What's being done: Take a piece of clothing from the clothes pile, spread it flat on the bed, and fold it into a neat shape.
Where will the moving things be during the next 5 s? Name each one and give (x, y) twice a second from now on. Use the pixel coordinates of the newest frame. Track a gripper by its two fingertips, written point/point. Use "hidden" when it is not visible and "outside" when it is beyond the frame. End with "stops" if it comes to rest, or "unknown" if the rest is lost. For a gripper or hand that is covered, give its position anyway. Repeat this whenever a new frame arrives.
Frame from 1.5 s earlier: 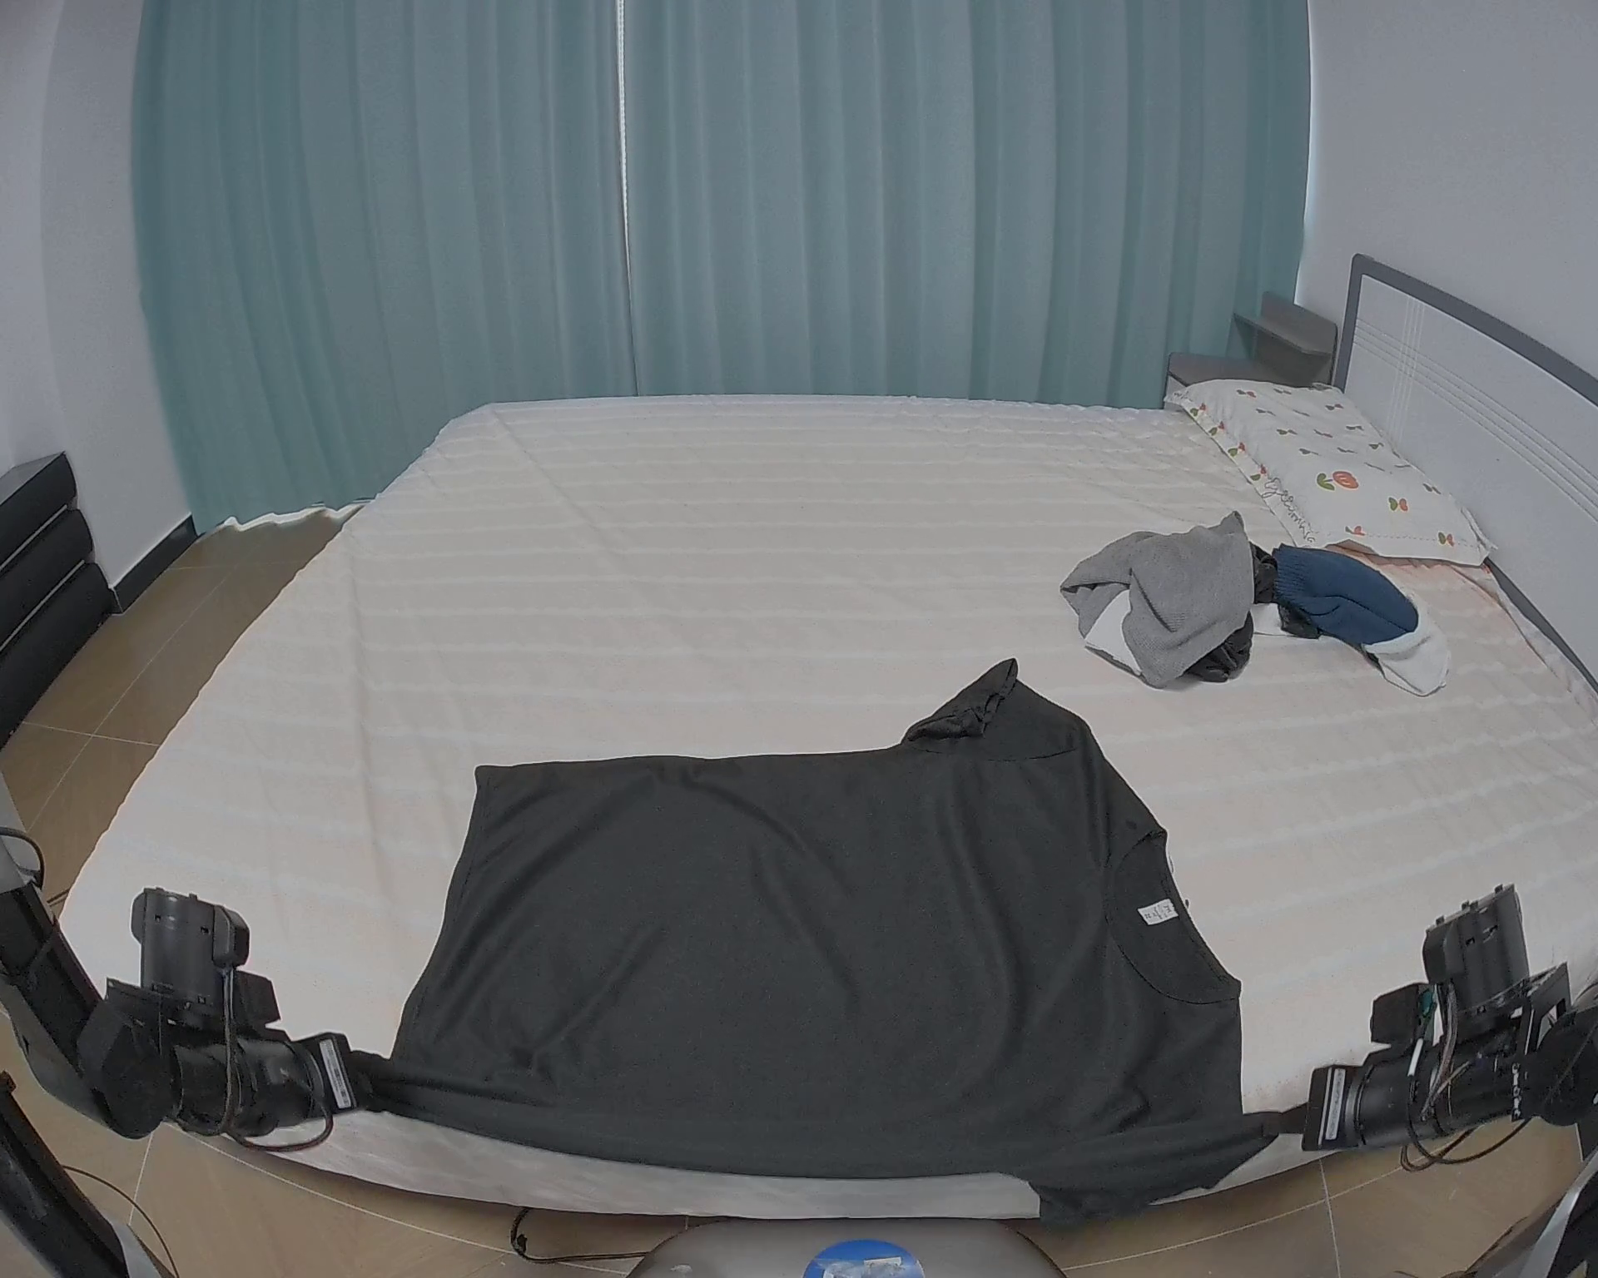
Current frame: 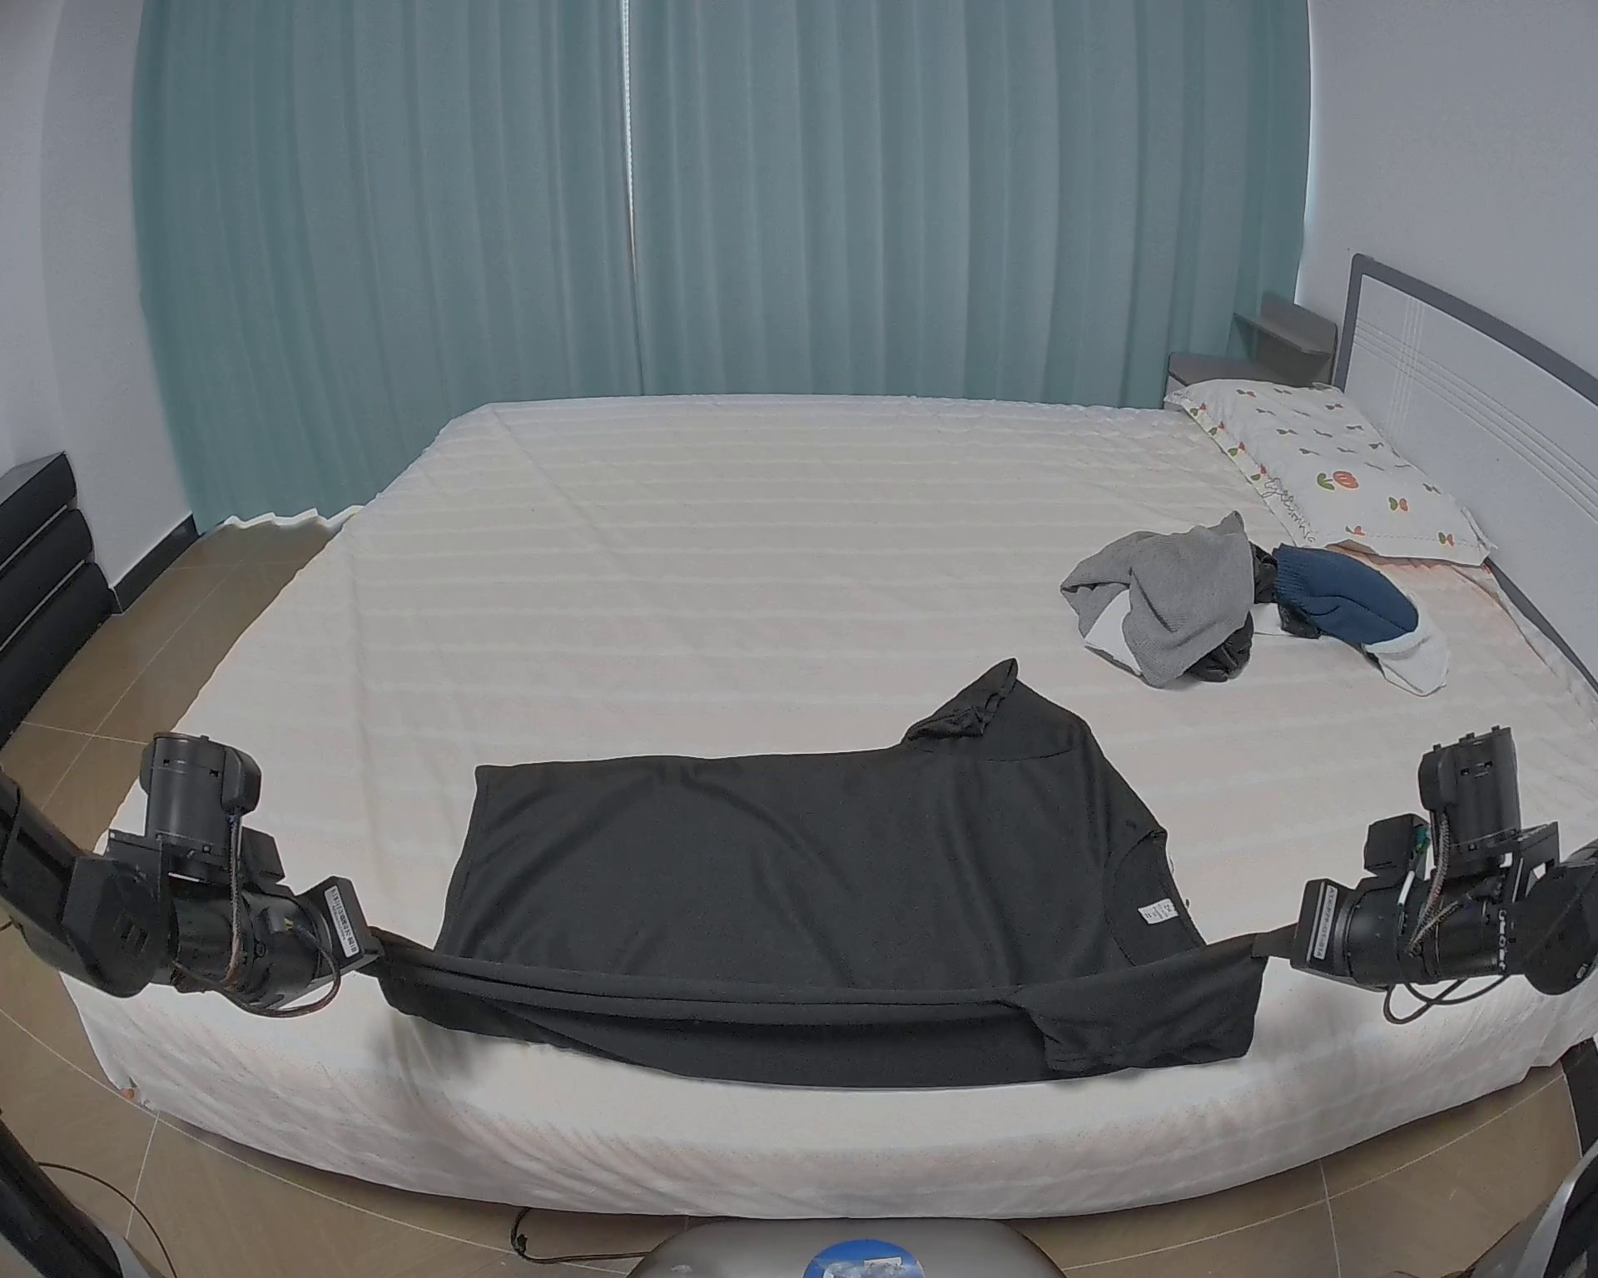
robot's left gripper: (376, 951)/(381, 949) (406, 928)/(411, 925) (423, 920)/(428, 916) (395, 953)/(476, 890) (403, 965)/(470, 879) (421, 999)/(476, 905) stops
robot's right gripper: (1259, 929)/(1264, 930) (1227, 898)/(1231, 900) (1204, 892)/(1208, 894) (1160, 860)/(1226, 917) (1140, 881)/(1202, 970) (1080, 921)/(1145, 1009) (1071, 911)/(1129, 1002) (1067, 913)/(1127, 1001) (1097, 962)/(1100, 966) (1111, 982)/(1114, 987) (1125, 1003)/(1129, 1008)

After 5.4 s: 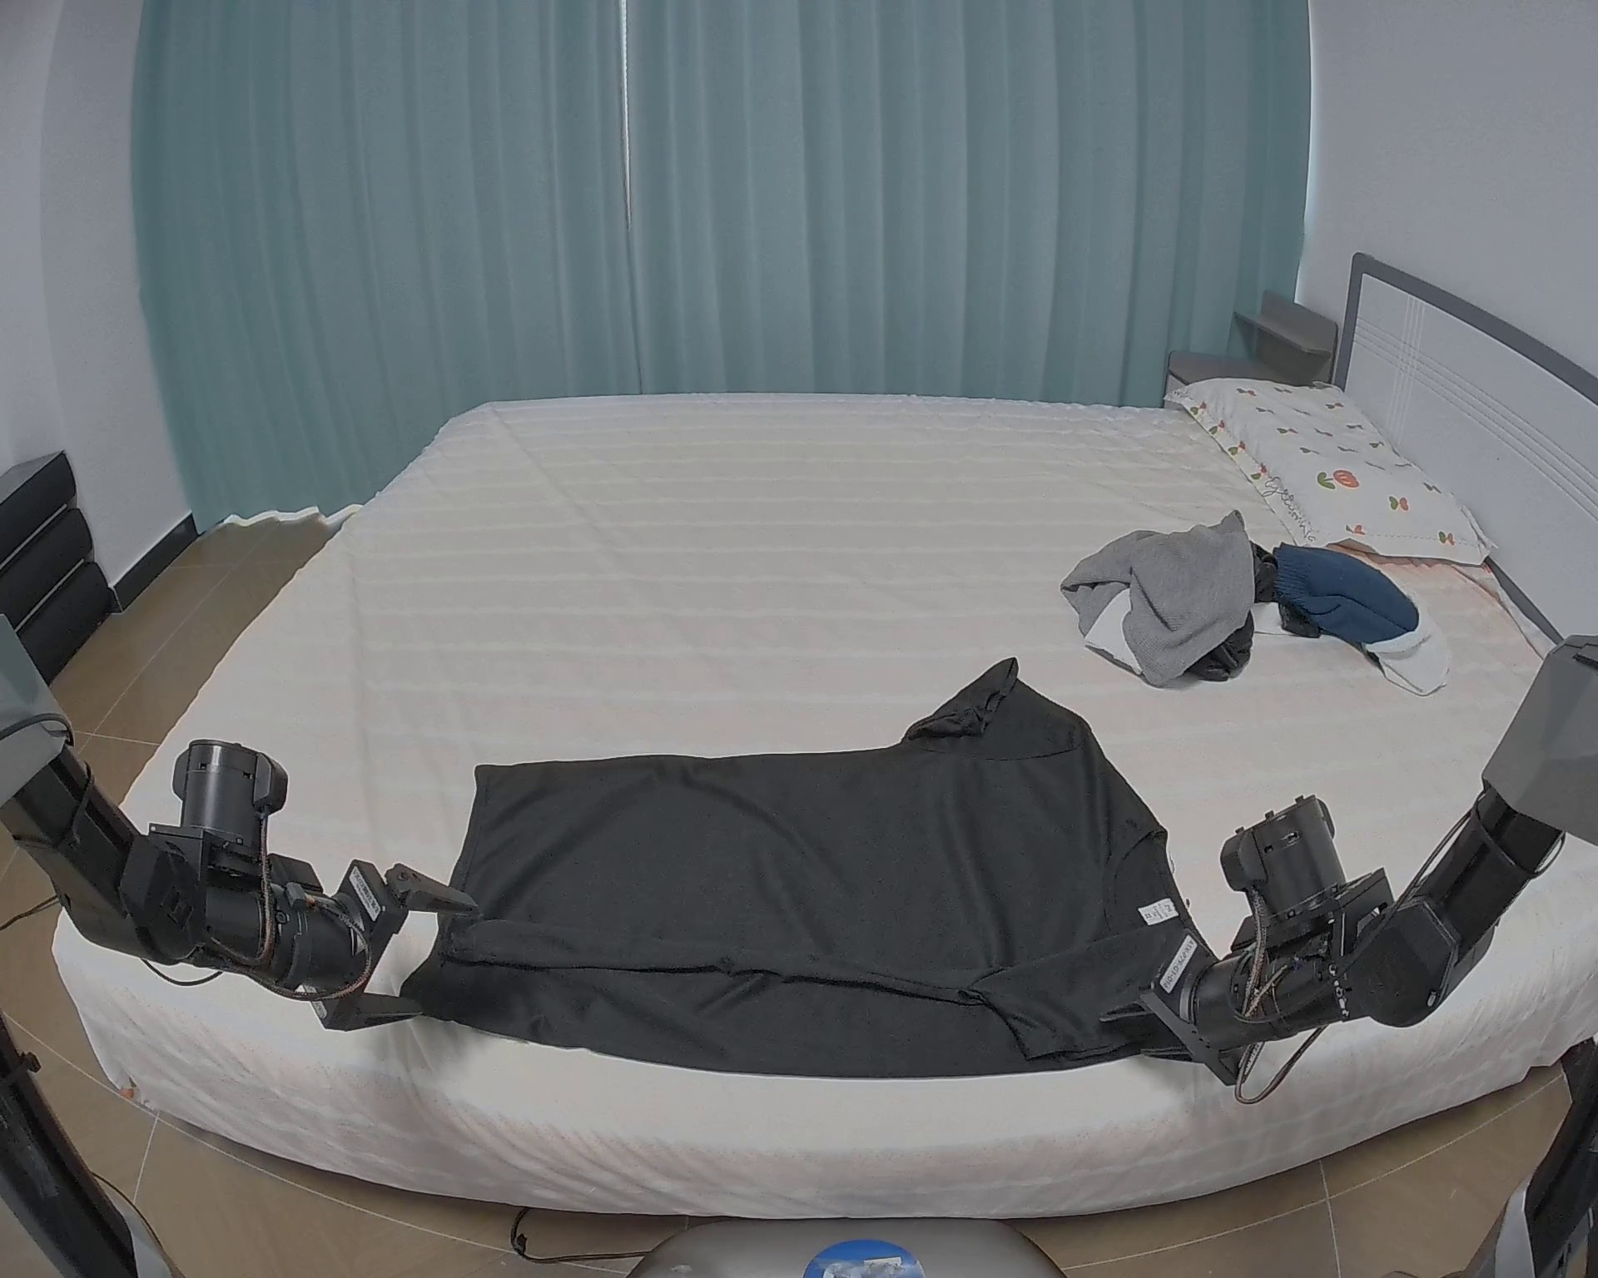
black T-shirt: (839, 899) (839, 899) (821, 901) (808, 919) (807, 952) stops
robot's left gripper: (419, 1006)/(474, 912) (421, 1003)/(473, 904) (417, 991)/(466, 888) (397, 961)/(439, 852) (381, 992)/(435, 894) (403, 1033)/(476, 952) (411, 997)/(485, 921) (398, 917)/(448, 823) (376, 909)/(423, 819) (390, 957)/(458, 894) (396, 967)/(468, 909)
robot's right gripper: (1104, 990)/(1152, 1039) (1139, 877)/(1203, 967) (1144, 845)/(1200, 941) (1171, 870)/(1214, 968) (1168, 899)/(1213, 994) (1166, 900)/(1209, 994) (1164, 911)/(1208, 1004) stops

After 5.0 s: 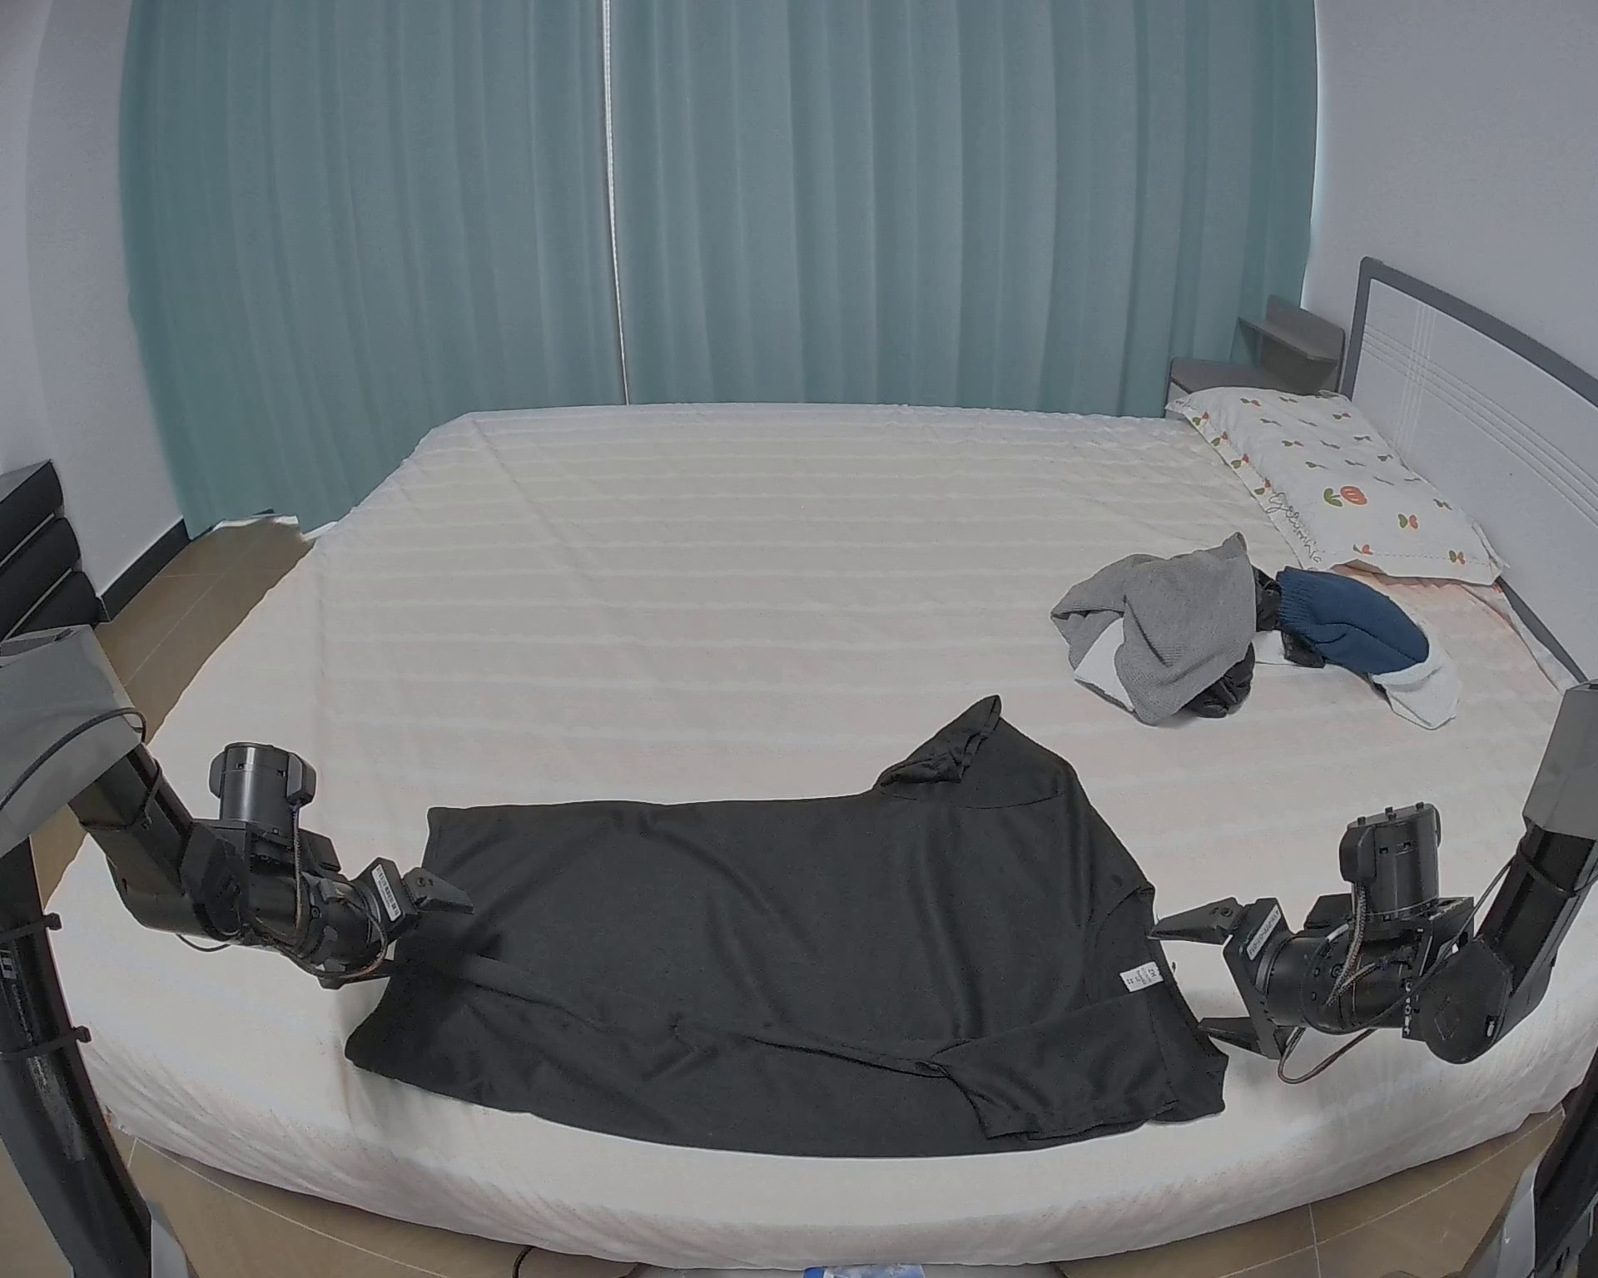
robot's left gripper: (396, 967)/(468, 909) (419, 966)/(452, 939) (423, 953)/(428, 949) (411, 940)/(416, 936) (407, 936)/(411, 932) (407, 939)/(413, 934) (401, 940)/(406, 936) (395, 945)/(400, 942) (363, 970)/(440, 910) (382, 856)/(451, 788) (423, 851)/(491, 789)
robot's right gripper: (1160, 921)/(1205, 1012) (1160, 923)/(1205, 1014) (1162, 914)/(1207, 1004) (1130, 917)/(1192, 983) (1090, 943)/(1161, 986) (1106, 980)/(1137, 997) (1138, 973)/(1142, 975) (1174, 952)/(1178, 954) stops

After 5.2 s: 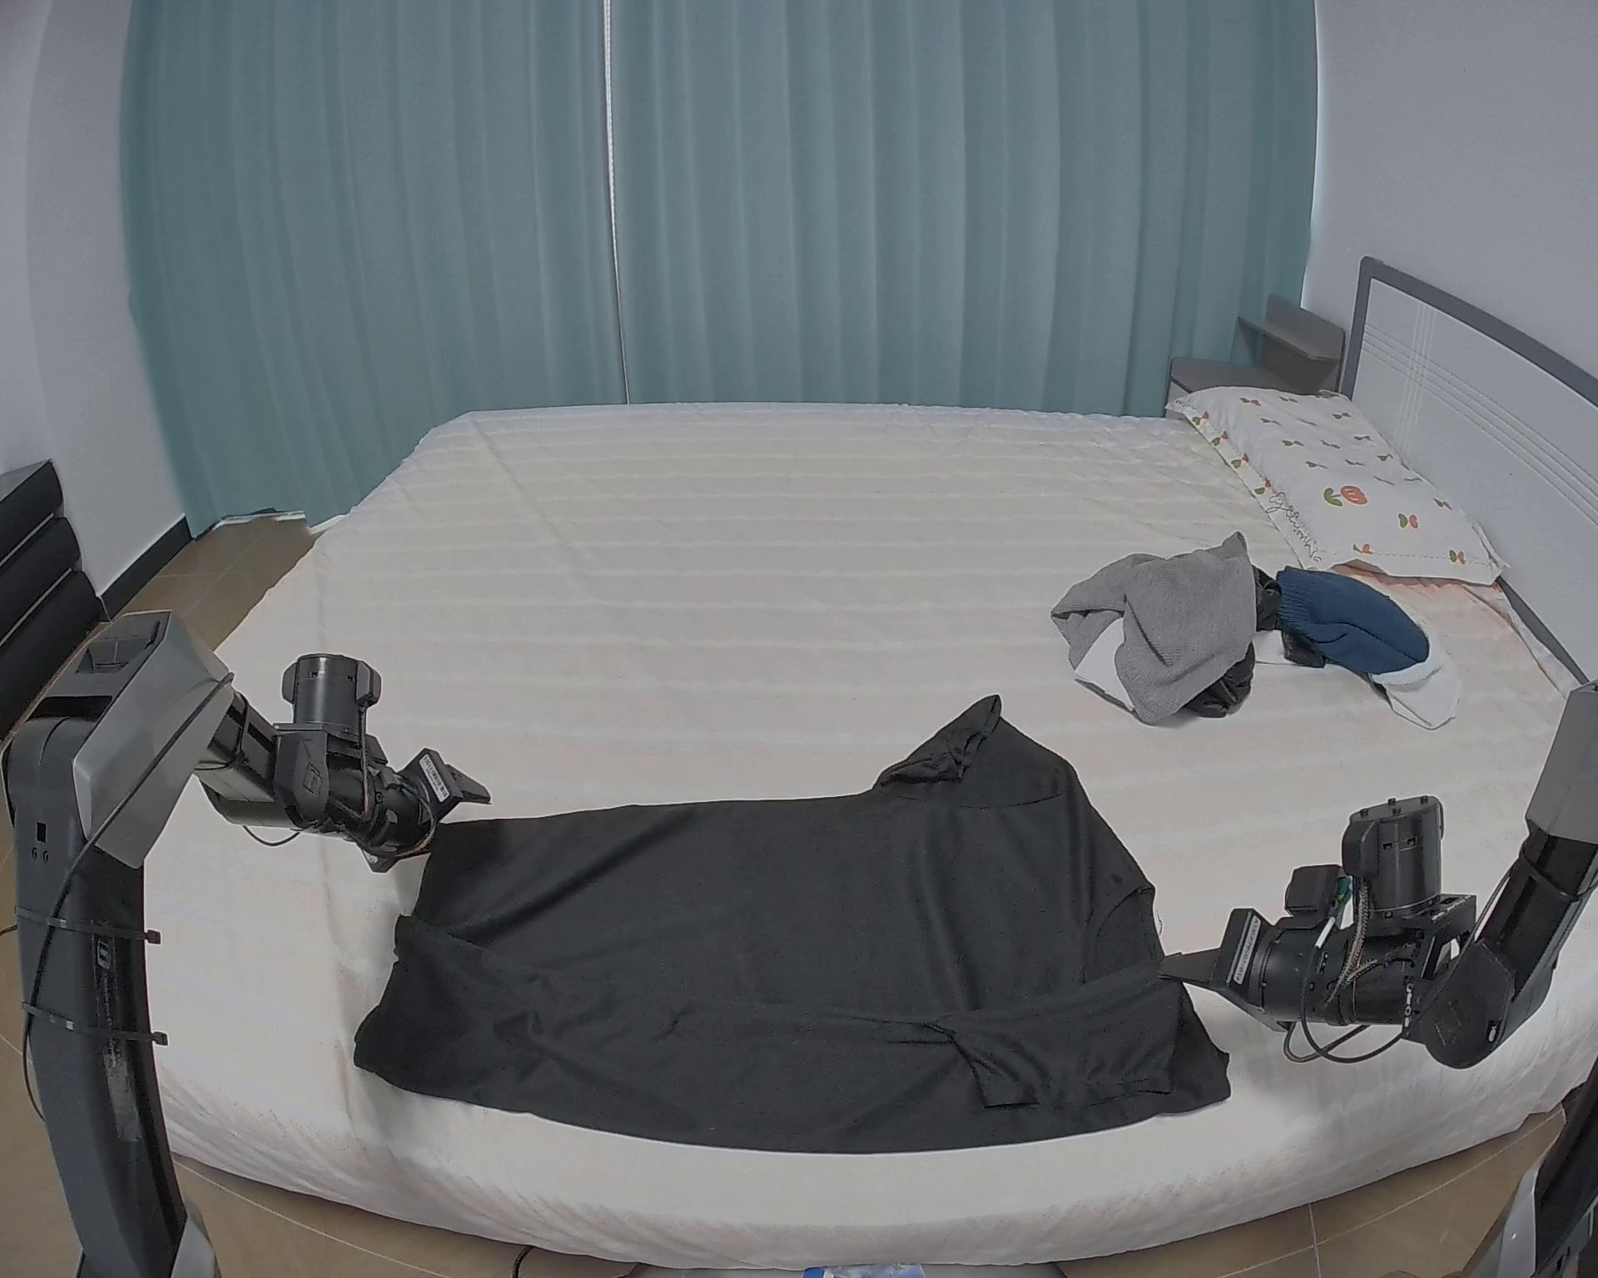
robot's left gripper: (444, 838)/(479, 806) (446, 791)/(450, 787) (431, 811)/(465, 776) (391, 828)/(443, 752) (384, 904)/(456, 855) (419, 906)/(497, 864) (420, 912)/(499, 872) (427, 914)/(431, 912) (392, 915)/(397, 913) (355, 935)/(360, 933) (338, 980)/(343, 978)
robot's right gripper: (1167, 957)/(1171, 959) (1169, 957)/(1173, 960) (1169, 957)/(1172, 959) (1169, 957)/(1172, 959) (1168, 957)/(1171, 959) (1167, 957)/(1171, 959) (1167, 958)/(1171, 960) (1171, 955)/(1175, 957) (1189, 932)/(1193, 934) (1220, 948)/(1223, 950) (1254, 983)/(1257, 985)

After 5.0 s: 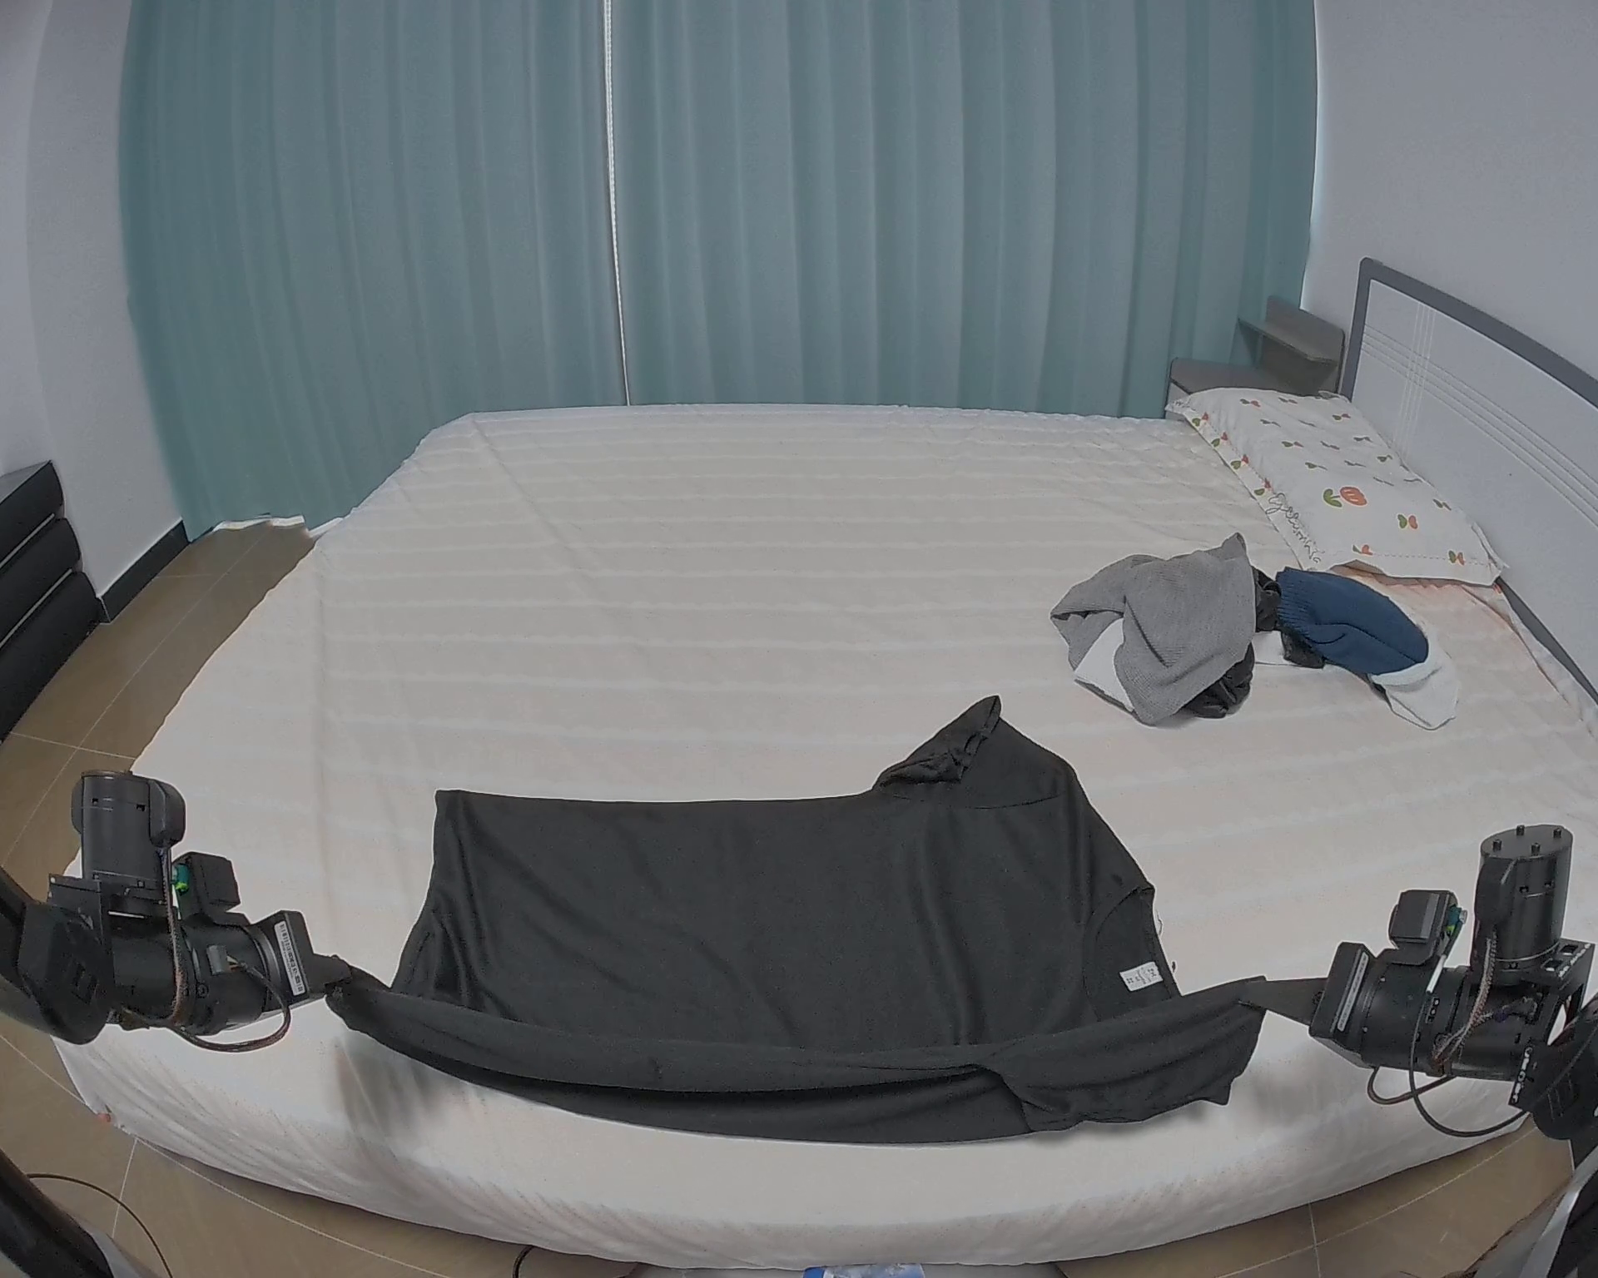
robot's left gripper: (338, 980)/(343, 978) (307, 987)/(312, 985) (296, 978)/(300, 975) (304, 1037)/(310, 1035) (297, 1085)/(303, 1085) (300, 1028)/(306, 1027) (359, 971)/(364, 969) (384, 966)/(389, 964) (366, 977)/(436, 946) (322, 977)/(402, 925) (312, 977)/(373, 902)
robot's right gripper: (1254, 983)/(1257, 985) (1269, 986)/(1272, 988) (1276, 981)/(1279, 982) (1274, 1035)/(1278, 1037) (1281, 1091)/(1285, 1092) (1260, 1037)/(1264, 1038) (1219, 969)/(1223, 971) (1198, 956)/(1202, 958) (1158, 933)/(1207, 957) (1166, 902)/(1227, 978) (1176, 900)/(1228, 984)

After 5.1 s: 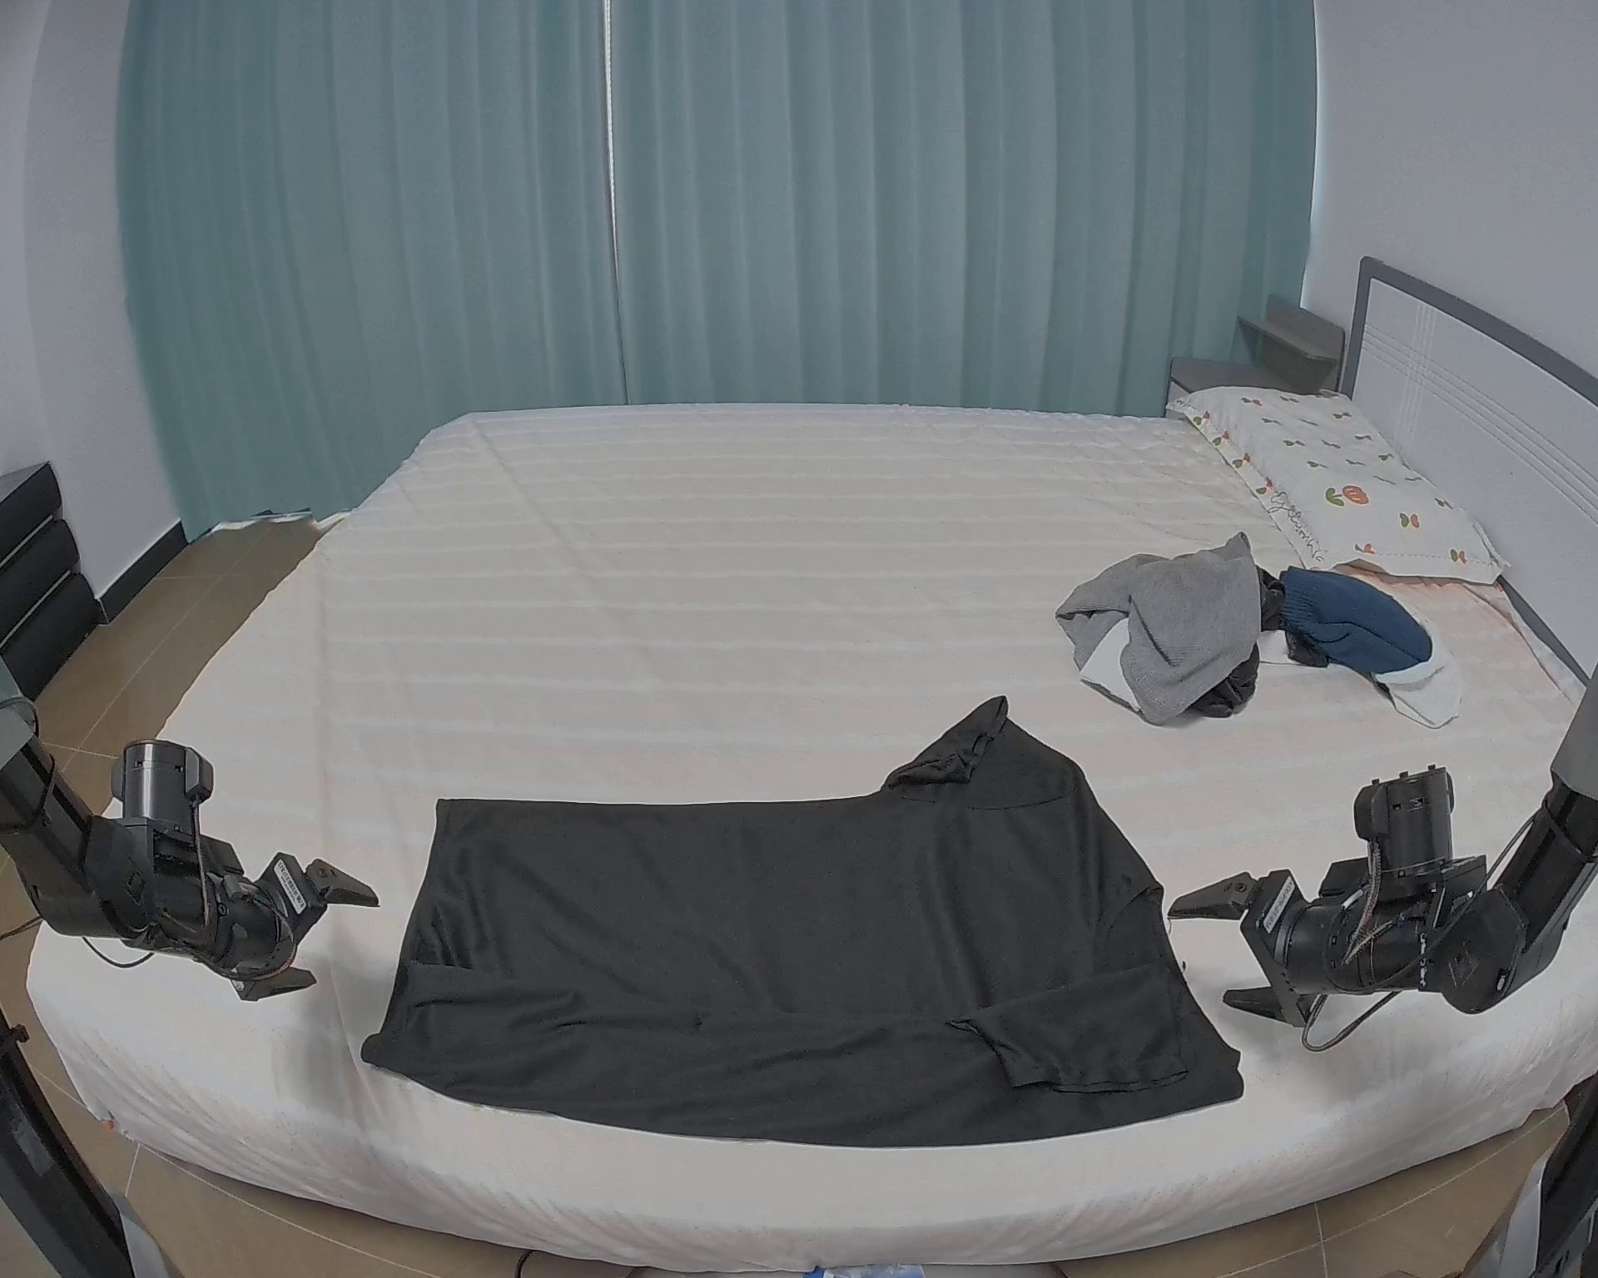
robot's left gripper: (311, 978)/(372, 903) (317, 977)/(375, 899) (352, 865)/(410, 784) (418, 799)/(478, 732) (452, 812)/(513, 754) (477, 799)/(486, 792) (469, 801)/(472, 798) (467, 802)/(470, 799) (466, 802)/(469, 798) (465, 799)/(469, 795) (443, 756)/(446, 752)
robot's right gripper: (1176, 903)/(1228, 987) (1180, 901)/(1231, 985) (1185, 899)/(1236, 983) (1181, 909)/(1233, 992) (1160, 915)/(1216, 996) (1140, 878)/(1197, 959) (1085, 756)/(1155, 817) (1063, 731)/(1136, 768) (1046, 720)/(1115, 756) (1084, 752)/(1088, 754) (1120, 701)/(1123, 705)

